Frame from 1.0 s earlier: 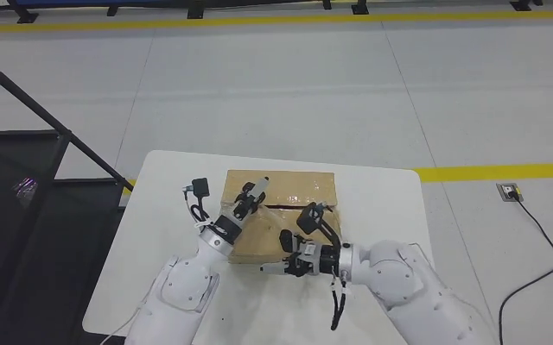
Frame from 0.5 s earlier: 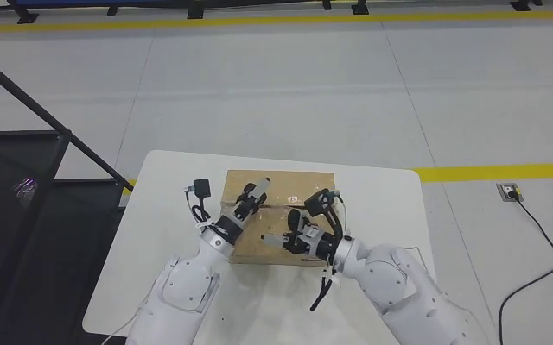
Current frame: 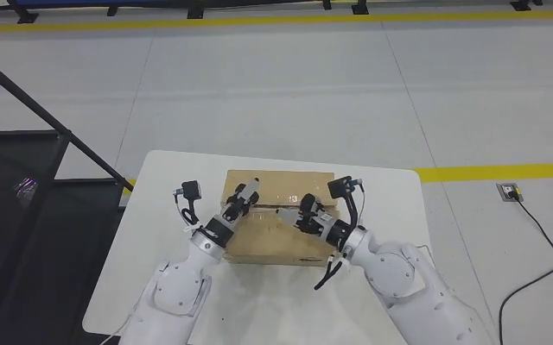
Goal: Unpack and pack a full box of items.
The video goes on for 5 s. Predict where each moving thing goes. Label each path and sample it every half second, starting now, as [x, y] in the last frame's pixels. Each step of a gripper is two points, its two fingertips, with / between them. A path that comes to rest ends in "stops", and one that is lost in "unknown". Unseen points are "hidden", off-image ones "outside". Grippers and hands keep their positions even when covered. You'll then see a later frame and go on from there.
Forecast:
robot's left gripper: [250, 188]/[256, 180] [237, 189]/[236, 181] [193, 189]/[176, 183] [174, 205]/[161, 192] [208, 217]/[198, 202] [220, 219]/[207, 204] [211, 219]/[191, 203] [185, 221]/[158, 206] [190, 221]/[165, 205] [196, 220]/[173, 204] [196, 219]/[173, 203]
robot's right gripper: [276, 213]/[304, 200] [284, 195]/[310, 191] [286, 202]/[301, 197] [286, 196]/[301, 202] [283, 193]/[297, 203] [260, 193]/[277, 204] [230, 194]/[252, 206] [217, 189]/[234, 210] [234, 190]/[248, 209] [264, 187]/[274, 205] [296, 185]/[301, 204]

